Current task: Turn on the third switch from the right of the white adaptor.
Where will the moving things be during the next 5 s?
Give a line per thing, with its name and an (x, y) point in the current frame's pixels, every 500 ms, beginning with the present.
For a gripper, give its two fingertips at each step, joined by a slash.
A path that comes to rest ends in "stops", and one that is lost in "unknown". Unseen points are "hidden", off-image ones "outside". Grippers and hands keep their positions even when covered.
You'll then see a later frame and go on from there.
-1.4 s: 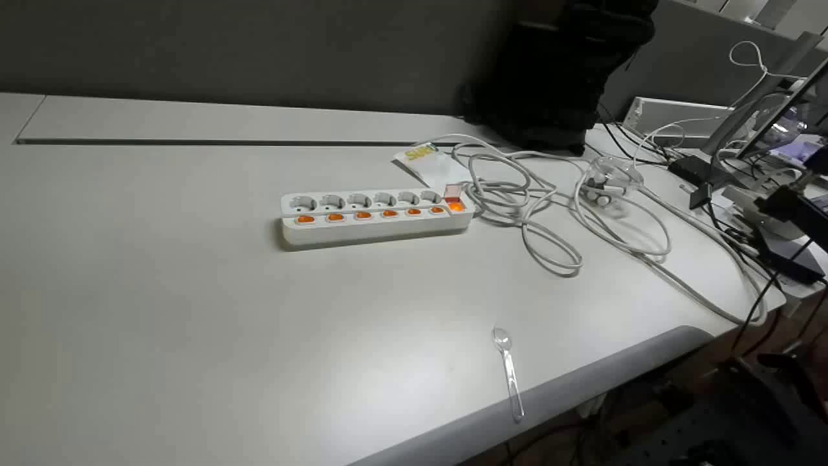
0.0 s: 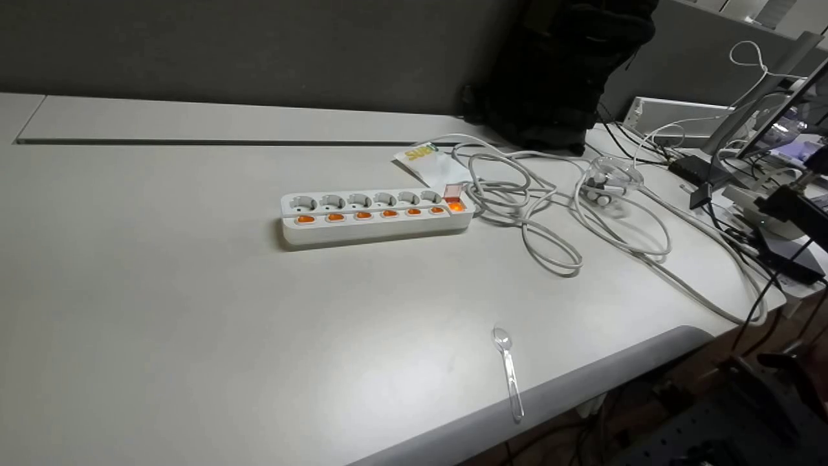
black robot gripper: outside outside (426, 84)/(454, 87) (430, 104)/(450, 106) (434, 124)/(446, 126) (436, 144)/(442, 146) (425, 173)/(430, 174) (419, 195)/(424, 196) (424, 205)/(429, 206) (419, 208)/(424, 209) (414, 212)/(419, 212)

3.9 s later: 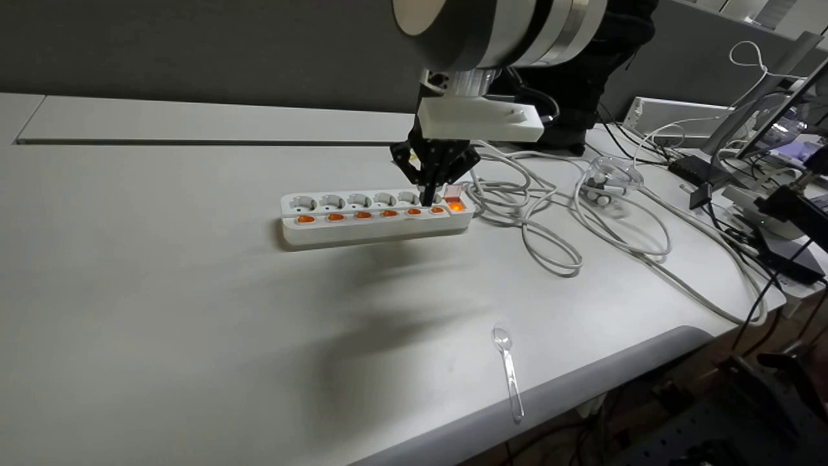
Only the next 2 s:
black robot gripper: (424, 205)/(430, 206) (420, 208)/(425, 209) (415, 211)/(420, 212) stops

